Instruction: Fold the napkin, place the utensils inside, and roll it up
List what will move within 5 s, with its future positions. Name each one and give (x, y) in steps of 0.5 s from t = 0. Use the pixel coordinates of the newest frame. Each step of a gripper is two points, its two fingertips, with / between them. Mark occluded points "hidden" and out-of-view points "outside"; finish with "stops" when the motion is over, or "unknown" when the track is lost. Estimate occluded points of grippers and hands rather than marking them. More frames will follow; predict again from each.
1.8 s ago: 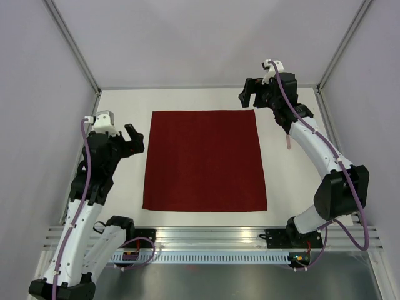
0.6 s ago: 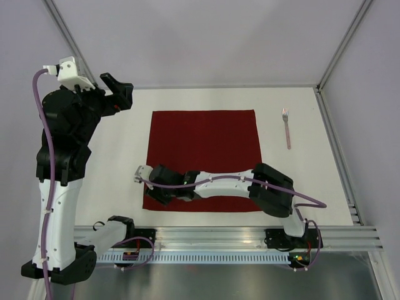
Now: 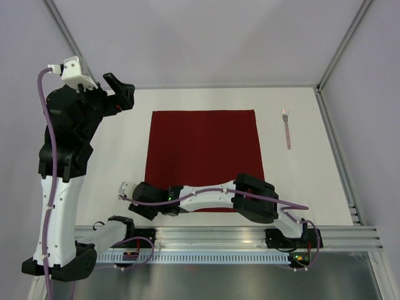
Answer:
dark red napkin: (204, 161) (204, 161) (204, 161) (204, 161) (204, 162) (203, 163) (206, 159) (213, 153) (218, 150) (220, 148) (221, 148)
robot's left gripper: (108, 91)/(132, 85) (109, 93)/(134, 88) (109, 95)/(134, 89) (110, 96)/(134, 90) (111, 96)/(135, 90) (111, 96)/(135, 90) (112, 94)/(136, 88) (115, 91)/(139, 86) (117, 90)/(140, 85) (119, 89)/(143, 84) (121, 89)/(144, 84)
robot's right gripper: (142, 212)/(146, 205) (143, 211)/(146, 204) (144, 207)/(145, 206) (142, 208)/(145, 203) (143, 206)/(143, 206) (136, 199)/(136, 199) (163, 152)/(163, 152) (206, 124)/(206, 124) (225, 115)/(225, 115) (236, 112)/(236, 112) (244, 109)/(244, 109)

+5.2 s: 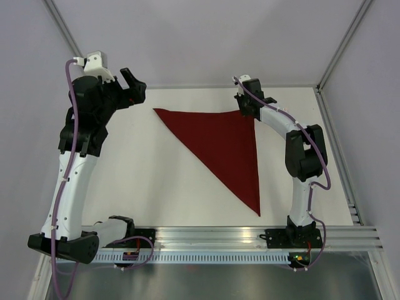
pink-handled fork: (287, 129) hidden hidden hidden hidden hidden (287, 129) (287, 129) (287, 127) (273, 127) (229, 133)
robot's left gripper: (121, 89)/(144, 84) (123, 89)/(146, 84) (125, 89)/(148, 85) (127, 91)/(149, 87) (127, 93)/(150, 88) (129, 107)/(150, 103) (130, 115)/(151, 113) (131, 115)/(152, 113) (132, 115)/(153, 113) (132, 114)/(153, 111) (130, 105)/(151, 102)
robot's right gripper: (245, 109)/(245, 109) (248, 110)/(248, 110) (250, 112)/(250, 112) (251, 114)/(251, 114) (251, 110)/(253, 109) (262, 113)/(271, 111) (289, 124)/(298, 124) (284, 130)/(292, 130) (289, 129)/(289, 129) (276, 122)/(276, 122) (224, 131)/(224, 131)

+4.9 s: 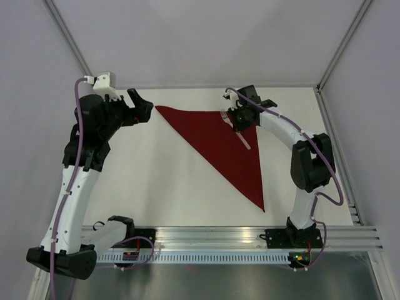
pink-handled fork: (236, 130) (208, 142) (207, 149) stops
robot's left gripper: (130, 106)/(151, 104) (131, 106)/(152, 103) (131, 106)/(153, 103) (132, 107)/(153, 104) (132, 108)/(153, 105) (132, 109)/(153, 106) (131, 109)/(152, 105) (158, 113)/(179, 117) (221, 169)/(232, 188) (250, 195)/(254, 216) (260, 203)/(262, 216)
robot's right gripper: (237, 129)/(237, 129) (209, 142)/(209, 142) (207, 150)/(207, 150) (206, 151)/(206, 151) (205, 151)/(205, 151) (205, 151)/(205, 151) (203, 154)/(209, 149) (217, 118)/(227, 114) (279, 98)/(290, 99) (282, 100)/(291, 101) (283, 100)/(291, 101)

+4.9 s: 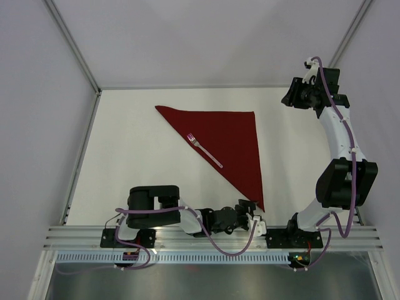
dark red napkin: (223, 145) (223, 145) (223, 145) (222, 145) (222, 145) (222, 143) (220, 139) (218, 136) (217, 134) stops
robot's left gripper: (260, 202)/(262, 216) (262, 205)/(264, 217) (264, 207)/(265, 216) (264, 206)/(265, 210) (266, 209)/(266, 209) (262, 183)/(262, 183) (232, 151)/(232, 151) (207, 136)/(207, 136) (198, 130)/(198, 130) (195, 129)/(195, 129) (193, 129)/(193, 129)
robot's right gripper: (283, 100)/(291, 101) (283, 101)/(290, 102) (285, 101)/(290, 102) (285, 101)/(290, 102) (285, 102)/(290, 103) (284, 102)/(289, 103) (283, 102)/(288, 103) (283, 102)/(288, 103) (280, 103)/(285, 104) stops

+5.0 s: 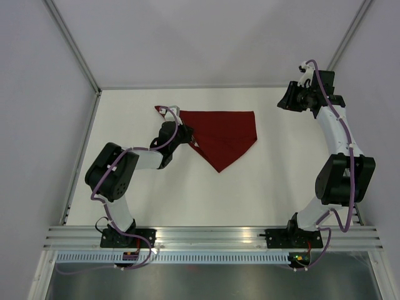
dark red napkin: (216, 133) (216, 133) (216, 133) (216, 133) (216, 133) (216, 133) (216, 133) (217, 134) (219, 134) (223, 136) (224, 137)
robot's left gripper: (192, 129)/(192, 129) (190, 130)/(190, 130) (185, 131)/(193, 129) (152, 103)/(161, 97) (152, 117)/(159, 111) (156, 115)/(160, 109) (159, 111)/(159, 110) (165, 106)/(165, 106) (187, 103)/(187, 103) (209, 122)/(209, 122) (218, 132)/(218, 132)
robot's right gripper: (279, 104)/(283, 105) (278, 104)/(283, 105) (278, 104)/(283, 105) (274, 106)/(279, 106) (272, 107)/(277, 107) stops

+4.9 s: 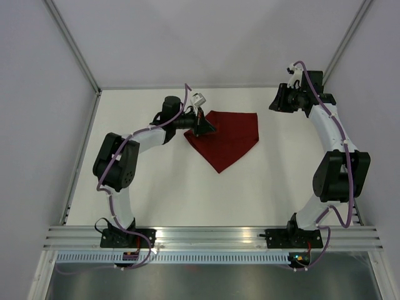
robot's left gripper: (216, 130)/(216, 130) (223, 144)/(223, 144) (221, 153)/(221, 153) (219, 159)/(219, 159) (218, 158)/(219, 160) (218, 152)/(220, 156) (162, 103)/(171, 103) (149, 96)/(158, 93) stops
robot's right gripper: (270, 107)/(275, 107) (270, 107)/(274, 107) (269, 107)/(274, 108) (268, 107)/(273, 108) (268, 107)/(273, 108) (268, 108)/(272, 108) (224, 125)/(229, 123) (200, 153)/(209, 145) (198, 157)/(206, 149) (202, 154)/(207, 149) (204, 152)/(207, 148)

